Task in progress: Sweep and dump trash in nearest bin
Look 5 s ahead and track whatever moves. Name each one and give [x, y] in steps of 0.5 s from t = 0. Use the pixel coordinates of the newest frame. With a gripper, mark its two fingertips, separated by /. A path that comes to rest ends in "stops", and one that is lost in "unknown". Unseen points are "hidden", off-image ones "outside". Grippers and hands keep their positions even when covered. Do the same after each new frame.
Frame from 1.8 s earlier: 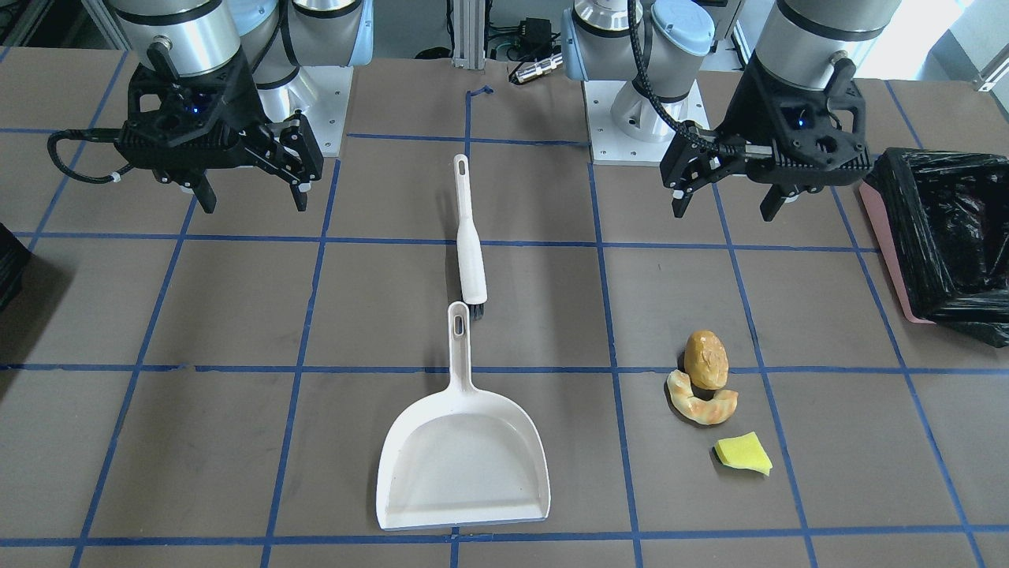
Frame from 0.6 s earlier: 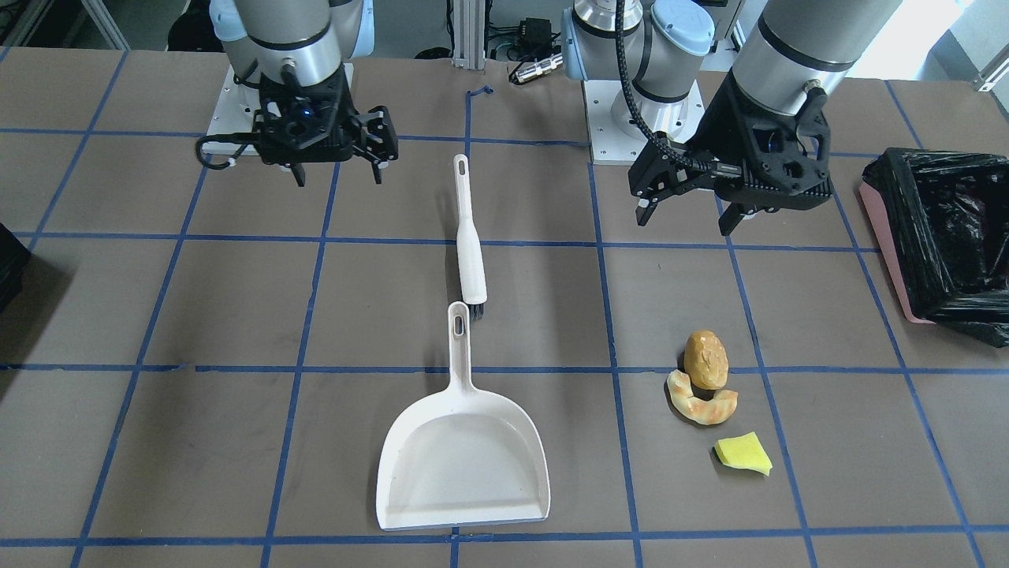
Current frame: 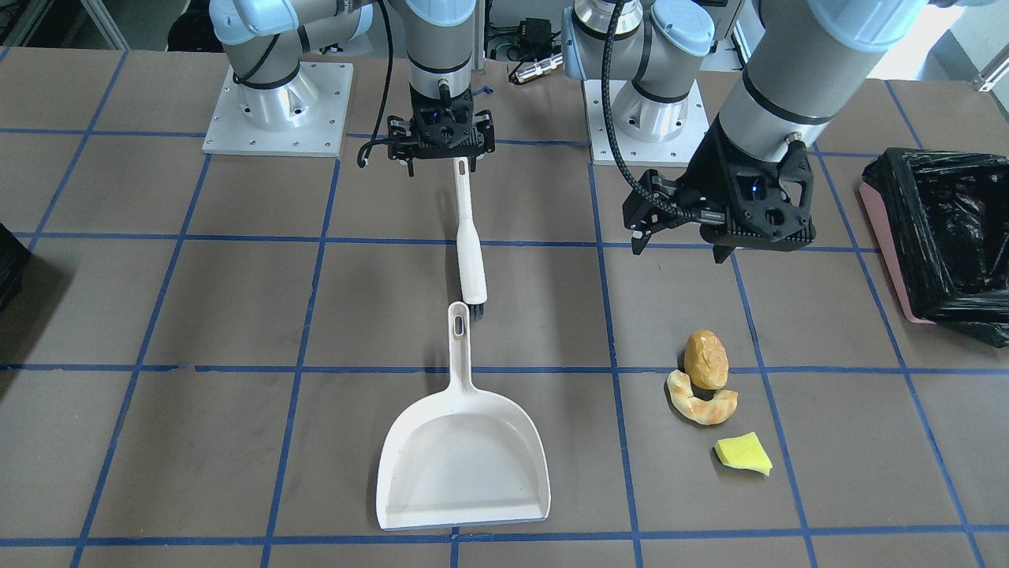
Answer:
white hand brush: [468, 240] [468, 240] hidden hidden hidden hidden hidden hidden hidden [444, 237] [442, 237]
robot's left gripper: [709, 257]/[635, 249] [646, 282]/[572, 274] [579, 309]/[508, 300] [529, 344]/[462, 338] [479, 336]/[417, 331] [480, 320]/[421, 316] [484, 325]/[426, 322] [481, 331]/[428, 329] [469, 335]/[436, 333] [450, 332]/[443, 332] [452, 333]/[437, 332]
robot's right gripper: [469, 171]/[413, 174] [493, 186]/[442, 189] [485, 189]/[440, 193] [483, 190]/[442, 193] [476, 182]/[442, 186] [468, 182]/[449, 185] [466, 182]/[452, 184] [460, 169]/[446, 169] stops

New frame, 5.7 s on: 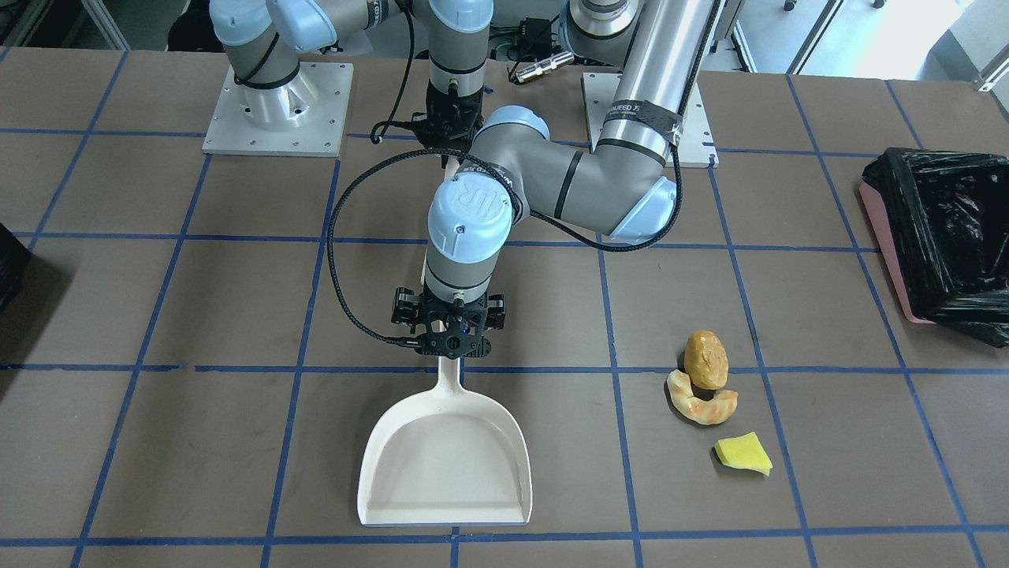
white hand brush: [440, 237] hidden hidden hidden hidden [487, 271] [516, 304] [551, 314] [591, 309] [630, 304] [645, 306]
white dustpan: [445, 443] [443, 447] [441, 451] [515, 452] [666, 452] [817, 451] [835, 416] [838, 403] [833, 405] [827, 407] [823, 406]
robot's left gripper: [473, 330]/[414, 327] [461, 333]/[426, 331] [446, 334]/[425, 333] [486, 361]/[463, 361] [658, 387]/[634, 383] [853, 338]/[830, 327] [945, 342]/[928, 323] [945, 368]/[934, 348] [945, 391]/[936, 370] [942, 399]/[933, 379] [932, 403]/[924, 383]
robot's right gripper: [460, 169]/[446, 167] [460, 169]/[446, 167] [461, 170]/[446, 167] [461, 170]/[446, 168] [474, 181]/[459, 179] [505, 211]/[490, 209] [547, 254]/[531, 251] [579, 250]/[564, 245] [631, 241]/[617, 236] [666, 247]/[651, 241] [686, 255]/[671, 248]

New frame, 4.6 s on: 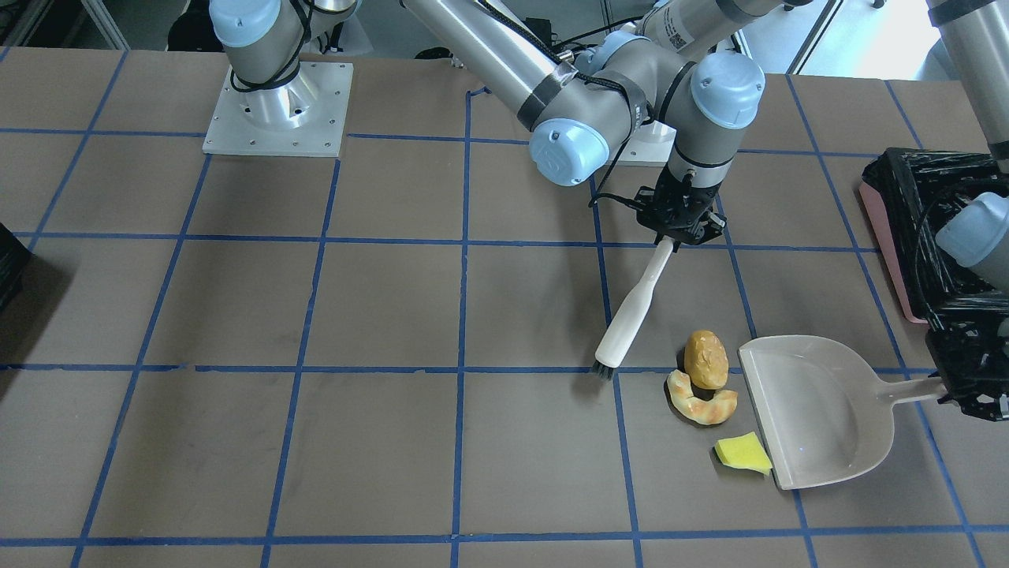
white hand brush: [637, 303] [646, 306] [657, 309] [668, 309] [674, 303] [681, 297] [686, 294] [694, 305] [708, 332] [718, 347] [731, 358]
brown oval bread roll: [706, 358] [706, 358] [706, 358] [706, 358] [706, 358] [706, 358] [706, 358] [711, 363] [727, 376] [741, 387] [760, 393]
curved croissant: [700, 402] [700, 402] [700, 402] [700, 402] [700, 402] [700, 402] [700, 402] [704, 407] [718, 421] [734, 432] [757, 438]
yellow sponge piece: [743, 454] [743, 454] [742, 454] [741, 453] [740, 453] [738, 453] [738, 453] [738, 453] [743, 457] [757, 467] [783, 469]
robot's left gripper: [940, 400]/[932, 380] [931, 404]/[924, 384] [930, 405]/[922, 384] [927, 406]/[919, 386] [931, 410]/[923, 390] [937, 413]/[930, 392] [937, 414]/[929, 393] [938, 415]/[931, 394] stops
robot's right gripper: [671, 249]/[656, 243] [687, 256]/[672, 249] [702, 261]/[689, 253] [712, 261]/[698, 254] [720, 252]/[706, 245] [724, 244]/[710, 237] [726, 242]/[712, 235] [734, 252]/[719, 246] [746, 280]/[731, 274] [749, 289]/[733, 285] [747, 293]/[731, 292]

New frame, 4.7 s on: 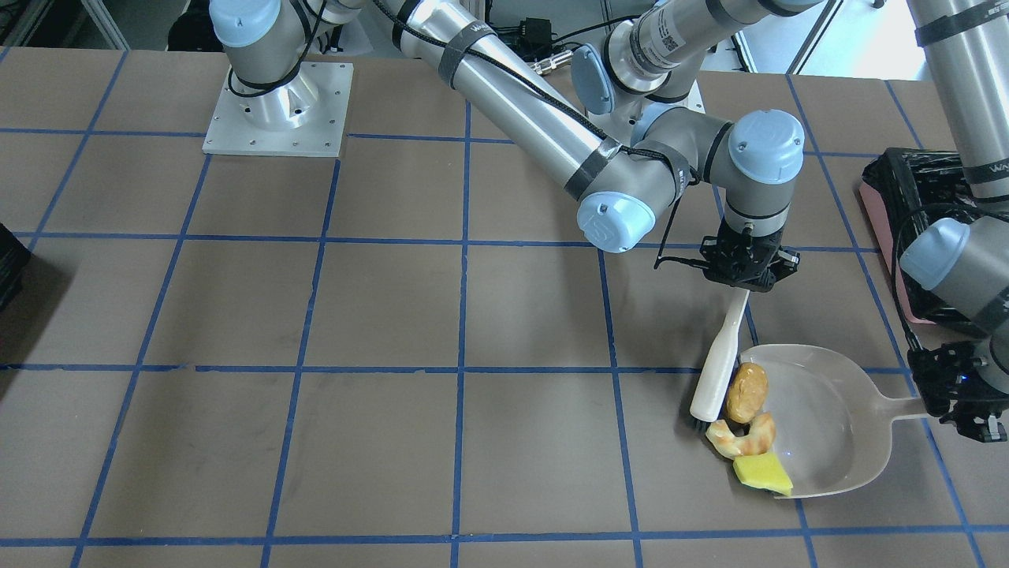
white hand brush: [722, 353] [739, 363] [756, 372] [756, 379] [695, 382] [626, 360] [548, 316] [473, 268] [464, 258] stops
white dustpan: [829, 418] [829, 418] [829, 418] [829, 418] [826, 416] [819, 408] [822, 389] [890, 333] [985, 231] [1006, 189] [1007, 185]
brown oval bread roll: [747, 391] [769, 395] [792, 398] [808, 401] [805, 400] [800, 392] [804, 373] [873, 316] [978, 215] [1005, 176] hidden
curved croissant: [741, 437] [771, 439] [800, 440] [822, 441] [818, 439] [812, 432] [816, 414] [887, 359] [989, 256] [1007, 213] [1007, 218]
yellow sponge piece: [763, 472] [798, 466] [833, 460] [861, 456] [860, 454] [854, 446] [860, 428] [933, 376] hidden hidden hidden
robot's left gripper: [942, 420]/[934, 400] [942, 420]/[934, 400] [941, 421]/[934, 400] [941, 421]/[933, 400] [940, 421]/[933, 400] [930, 410]/[923, 390] [935, 390]/[928, 369] outside outside outside outside
robot's right gripper: [749, 291]/[733, 288] [744, 295]/[728, 296] [733, 304]/[718, 309] [710, 303]/[697, 310] [694, 306]/[678, 309] [607, 274]/[590, 274] [505, 217]/[489, 216] [477, 203]/[462, 202] [468, 194]/[453, 193] stops

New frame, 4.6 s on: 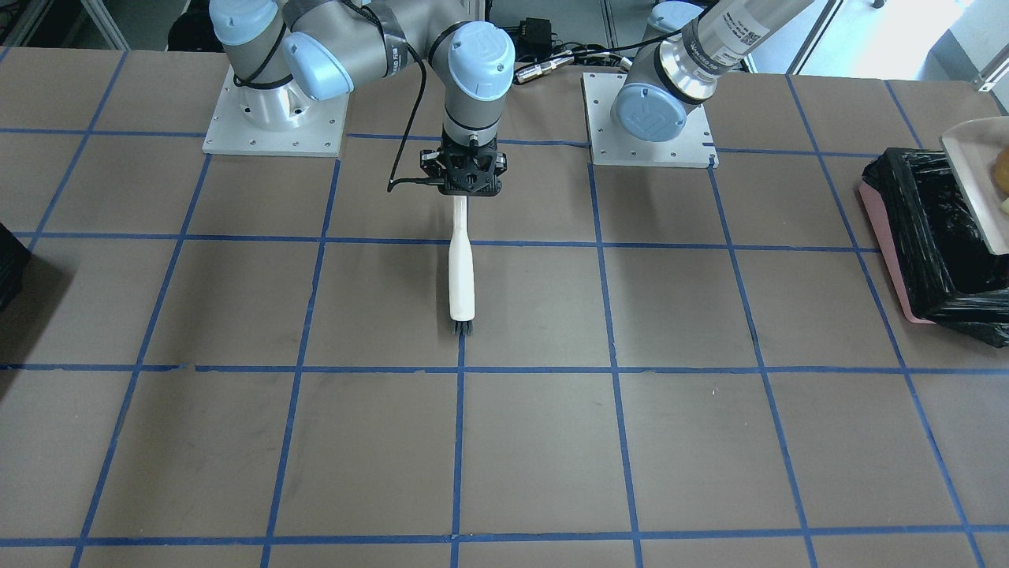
curved croissant: [1007, 207] [1007, 220] [1007, 233] [1006, 243] hidden hidden hidden hidden hidden hidden hidden
yellow sponge piece: hidden hidden hidden hidden hidden hidden hidden hidden [1007, 257] [1001, 269] [995, 278]
robot's right gripper: [465, 192]/[450, 191] [466, 194]/[450, 193] [481, 194]/[437, 191] [499, 199]/[444, 197] [508, 178]/[444, 176] [487, 164]/[418, 166] [369, 163]/[289, 171] [287, 167]/[200, 170] [279, 167]/[191, 169] [279, 170]/[190, 171] [282, 175]/[194, 177]

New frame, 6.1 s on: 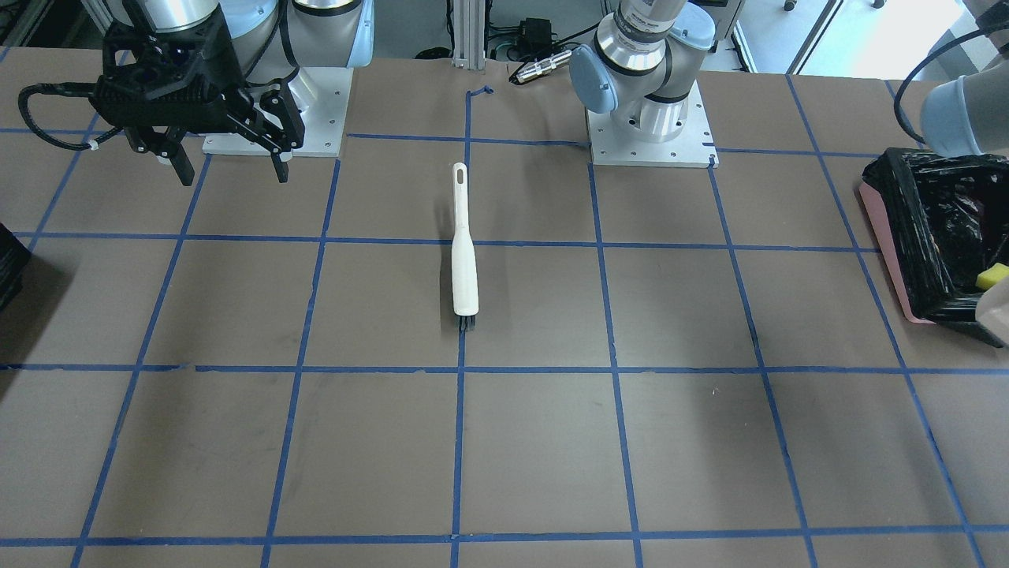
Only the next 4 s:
white dustpan: [1007, 323] [931, 368] [852, 413] [774, 458] [677, 441] [580, 420] [495, 407] [478, 435] [460, 462]
robot's left gripper: outside outside [977, 356]/[942, 348] [808, 337]/[778, 332] [661, 286]/[636, 283] [568, 260]/[545, 256] [519, 284]/[497, 280] [492, 325]/[470, 321] [484, 345]/[463, 342]

